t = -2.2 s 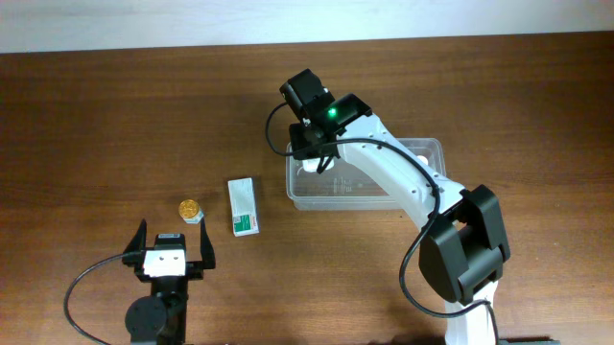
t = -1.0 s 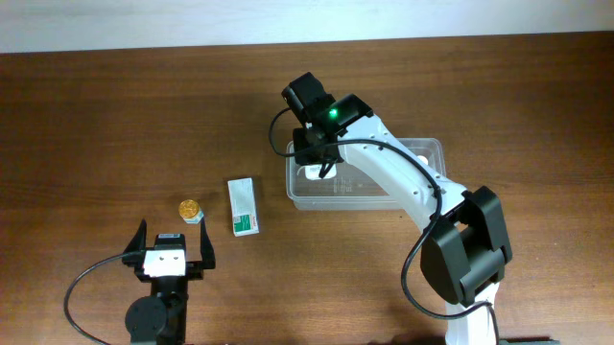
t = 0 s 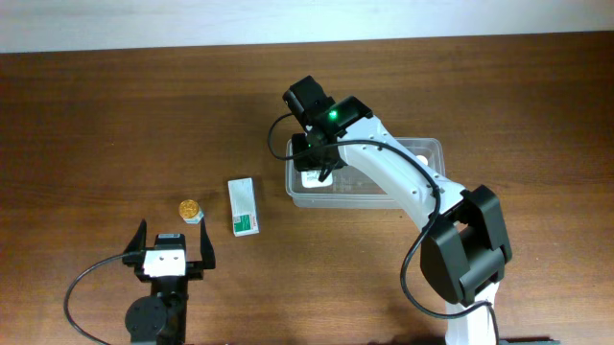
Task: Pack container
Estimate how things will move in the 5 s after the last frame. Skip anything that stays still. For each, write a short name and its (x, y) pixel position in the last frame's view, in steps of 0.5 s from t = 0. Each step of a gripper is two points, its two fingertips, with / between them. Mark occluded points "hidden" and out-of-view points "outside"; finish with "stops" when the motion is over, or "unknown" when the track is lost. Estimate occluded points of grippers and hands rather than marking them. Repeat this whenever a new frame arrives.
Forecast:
robot's right gripper: (303, 162)/(321, 160) (301, 162)/(322, 161) (299, 163)/(324, 162) (296, 160)/(322, 158) (294, 148)/(317, 146) (296, 142)/(318, 140) (298, 142)/(318, 140) (301, 141)/(318, 139) (302, 140)/(319, 139) (305, 141)/(316, 140) (307, 143)/(315, 142)

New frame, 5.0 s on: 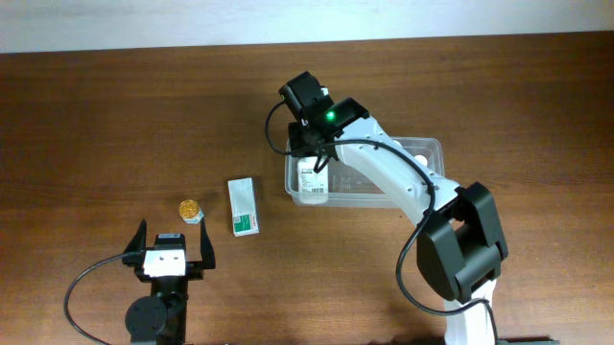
white labelled bottle: (313, 178) (320, 181) (329, 180) (339, 179) (351, 179) (362, 177) (371, 173) (363, 169) (352, 165) (355, 163) (357, 162)
robot's right gripper: (307, 143)/(315, 142) (311, 149)/(320, 148) (324, 161)/(333, 160) (330, 175)/(340, 174) (334, 173)/(343, 171) (366, 158)/(375, 158) (366, 158)/(377, 157) (361, 158)/(371, 158) (347, 150)/(357, 150) (351, 148)/(361, 147) (354, 147)/(364, 146)

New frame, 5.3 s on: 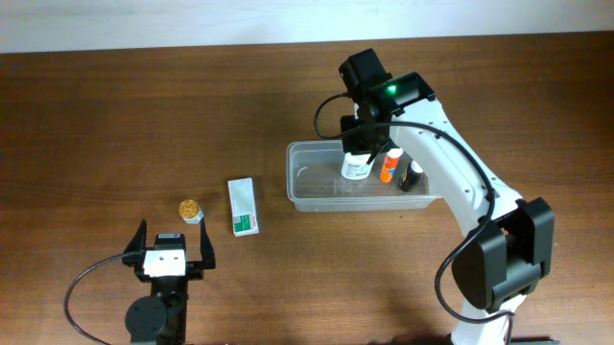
robot's left gripper: (147, 222)/(200, 220) (147, 222)/(200, 220) (147, 222)/(200, 220) (147, 222)/(200, 220) (147, 222)/(200, 220) (147, 222)/(200, 220) (140, 217)/(196, 214) (128, 209)/(189, 206) (145, 200)/(205, 205) (161, 135)/(217, 154) (200, 150)/(246, 166)
robot's right gripper: (357, 145)/(368, 144) (357, 145)/(371, 143) (347, 122)/(393, 116) (464, 94)/(517, 106) (526, 112)/(578, 134) stops

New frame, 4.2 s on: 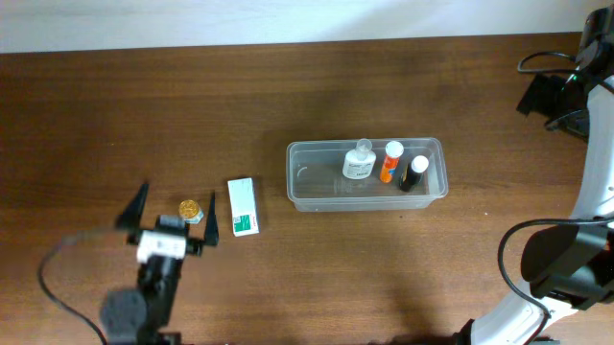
white and green box: (243, 206) (243, 206) (243, 206) (243, 206) (243, 206) (243, 206) (243, 206) (241, 204) (238, 202) (235, 200) (251, 140)
robot's left gripper: (150, 181)/(210, 192) (182, 126)/(232, 148) (207, 134)/(253, 152) (208, 165)/(254, 162) (215, 195)/(257, 185) (216, 209)/(258, 197) (218, 219)/(259, 207) (217, 220)/(258, 210) (222, 220)/(251, 213) (227, 209)/(247, 205) (234, 135)/(255, 134)

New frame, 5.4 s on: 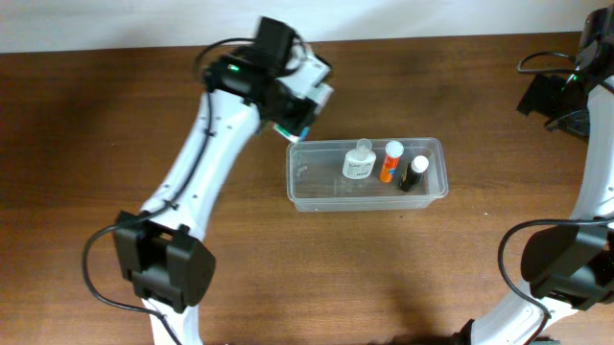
white and green box: (305, 113) (347, 140) (345, 154) (354, 180) (369, 190) stops
robot's left gripper: (294, 106)/(311, 119) (334, 128)/(344, 149) (336, 140)/(342, 162) (342, 140)/(346, 169) (352, 152)/(354, 180) (313, 95)/(333, 140) (164, 136)/(214, 130) (171, 180)/(216, 159) (172, 195)/(217, 175) (162, 200)/(206, 178) (147, 215)/(189, 186)

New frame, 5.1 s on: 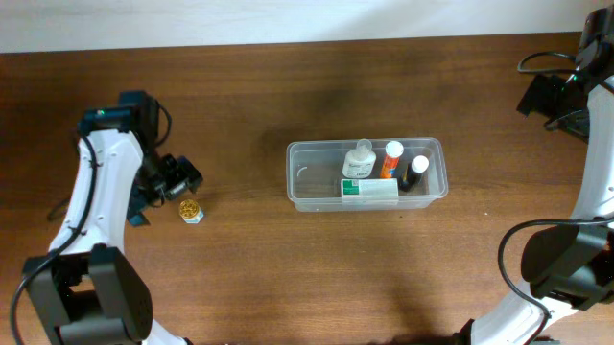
robot's left gripper: (152, 224)/(193, 196) (157, 205)/(197, 178) (180, 217)/(220, 195) (176, 231)/(215, 207) (173, 220)/(211, 196) (175, 223)/(212, 200) (175, 227)/(213, 205) (181, 227)/(211, 210) (189, 223)/(205, 214) (189, 223)/(205, 214) (186, 193)/(202, 185)

